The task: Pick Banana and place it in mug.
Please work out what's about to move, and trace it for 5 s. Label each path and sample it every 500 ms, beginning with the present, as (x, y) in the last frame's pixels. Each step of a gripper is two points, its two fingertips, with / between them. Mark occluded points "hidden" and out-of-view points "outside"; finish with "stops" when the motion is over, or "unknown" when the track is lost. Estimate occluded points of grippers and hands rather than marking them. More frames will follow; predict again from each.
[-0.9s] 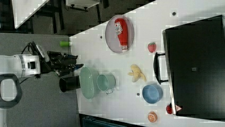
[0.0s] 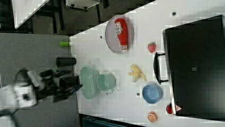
yellow peeled toy banana: (137, 73) (137, 73) (137, 74) (137, 73) (136, 73) (128, 74) (118, 75) (106, 78) (91, 83) (81, 86) (87, 84)
black robot gripper: (72, 72)/(82, 85) (100, 73)/(107, 81) (128, 74)/(131, 77) (140, 74)/(142, 75) (141, 74)/(143, 74) (132, 75)/(134, 76) (122, 77)/(123, 78) (109, 80)/(111, 81) (94, 85)/(96, 86) (83, 89)/(86, 90) (89, 86)/(91, 88)

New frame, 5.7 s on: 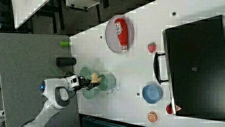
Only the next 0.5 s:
yellow peeled toy banana: (95, 80) (102, 83)
black robot gripper: (96, 82)/(99, 84) (91, 80)/(98, 85)

